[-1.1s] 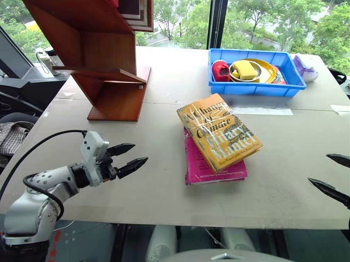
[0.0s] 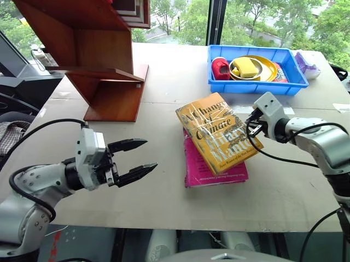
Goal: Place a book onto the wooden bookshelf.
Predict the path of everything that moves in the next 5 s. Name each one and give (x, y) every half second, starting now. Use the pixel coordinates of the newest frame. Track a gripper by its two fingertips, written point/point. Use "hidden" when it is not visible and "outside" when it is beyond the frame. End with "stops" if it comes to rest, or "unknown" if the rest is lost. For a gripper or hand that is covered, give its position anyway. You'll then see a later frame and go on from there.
yellow hardcover book: (218, 132) (200, 138) (200, 138) (201, 138) (203, 138) (188, 90) (161, 10) (100, 37) (94, 62) stops
left gripper: (148, 141)/(157, 164) (143, 151)/(154, 174) (139, 147)/(150, 153) (169, 140)/(169, 147) (185, 136)/(181, 145) (178, 88)/(173, 98) (159, 6)/(153, 20) (94, 30)/(93, 45) (87, 50)/(87, 69) (118, 95)/(129, 114) (151, 134)/(170, 150)
right gripper: (231, 129)/(233, 136) (214, 133)/(217, 138) (272, 129)/(262, 150) (280, 127)/(269, 157) (282, 131)/(270, 164) (281, 118)/(270, 149) (279, 93)/(268, 120) (274, 92)/(263, 120) (276, 80)/(262, 110) (290, 108)/(277, 135) (301, 133)/(289, 157)

